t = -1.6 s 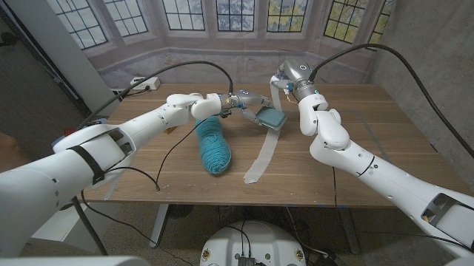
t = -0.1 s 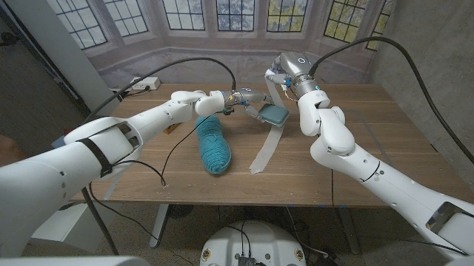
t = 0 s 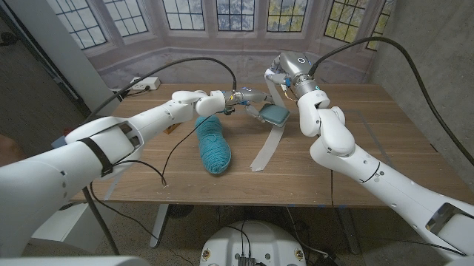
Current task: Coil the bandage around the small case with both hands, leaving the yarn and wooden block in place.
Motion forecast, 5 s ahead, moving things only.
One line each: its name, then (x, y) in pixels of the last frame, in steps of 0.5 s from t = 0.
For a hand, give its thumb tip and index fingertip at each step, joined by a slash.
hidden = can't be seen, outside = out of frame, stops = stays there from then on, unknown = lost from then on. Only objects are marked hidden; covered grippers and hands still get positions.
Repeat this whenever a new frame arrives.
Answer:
small teal case: (274, 115) (276, 113) (277, 112) (279, 111) (280, 110) (281, 109) (281, 106) (281, 103) (282, 102) (283, 100) (283, 98)
white bandage: (277, 126) (278, 122) (279, 118) (279, 115) (278, 111) (277, 107) (275, 104) (274, 102) stops
left robot hand: (264, 120)/(276, 105) (265, 119)/(277, 103) (267, 118)/(279, 102) (268, 116)/(279, 101) (269, 115)/(280, 100) (270, 115)/(281, 98) (270, 112)/(281, 95) (270, 109)/(281, 92) (271, 106)/(282, 91) (271, 104)/(282, 89) (271, 102)/(282, 87)
right robot hand: (266, 76)/(270, 71) (262, 76)/(266, 71) (258, 77)/(263, 71) (255, 77)/(259, 72) (251, 77)/(255, 72) (247, 77)/(251, 72) (244, 80)/(248, 75) (241, 82)/(245, 77) (239, 86)/(244, 80) (239, 89)/(244, 84) (238, 95)/(242, 90)

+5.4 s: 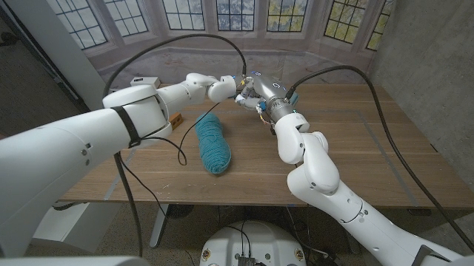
small teal case: (284, 98) (285, 97) (285, 97) (285, 95) (285, 94) (287, 90) (287, 89) stops
left robot hand: (272, 100)/(283, 86) (272, 100)/(283, 85) (272, 99)/(283, 85) (272, 98)/(283, 83) (272, 97)/(284, 82) (273, 94)/(286, 78) (273, 92)/(286, 77) stops
right robot hand: (236, 100)/(240, 95) (234, 106)/(238, 101) (234, 108)/(237, 103) (236, 112)/(239, 108) (236, 117)/(240, 112) (236, 122)/(239, 117) (237, 126)/(240, 122) (239, 130)/(242, 126) (242, 132)/(245, 127) (244, 130)/(247, 126) (247, 129)/(250, 125)

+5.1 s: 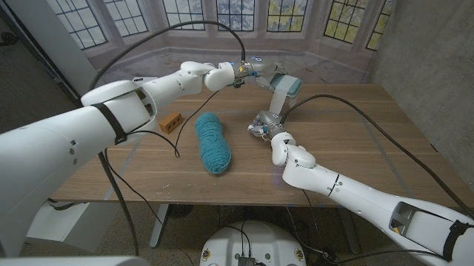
right robot hand: (248, 129)/(251, 125) (252, 129)/(254, 124) (255, 126)/(258, 122) (260, 125)/(263, 120) (266, 123)/(269, 119) (270, 122)/(273, 117) (274, 120)/(277, 116) (278, 119)/(281, 114) (282, 115)/(285, 111) (285, 110)/(288, 106) (286, 106)/(288, 102)

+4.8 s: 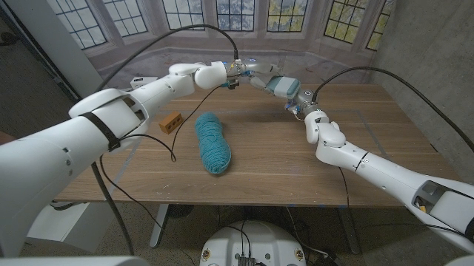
small teal case: (283, 87) (284, 87) (283, 87) (282, 87) (281, 88) (280, 91) (279, 93) (278, 95) (277, 97) (276, 99) (276, 101)
left robot hand: (267, 91)/(282, 75) (270, 93)/(281, 76) (270, 95)/(281, 76) (270, 95)/(281, 77) (269, 97)/(281, 78) (268, 100)/(280, 81) (267, 103)/(278, 84) (265, 106)/(277, 87) (264, 108)/(276, 90) (263, 110)/(275, 92) (263, 113)/(275, 95)
right robot hand: (286, 108)/(288, 103) (285, 103)/(287, 99) (284, 103)/(286, 98) (283, 102)/(285, 98) (284, 101)/(287, 97) (286, 100)/(288, 95) (287, 98)/(288, 93) (287, 96)/(288, 90) (287, 93)/(288, 87) (287, 91)/(287, 84) (286, 89)/(286, 82)

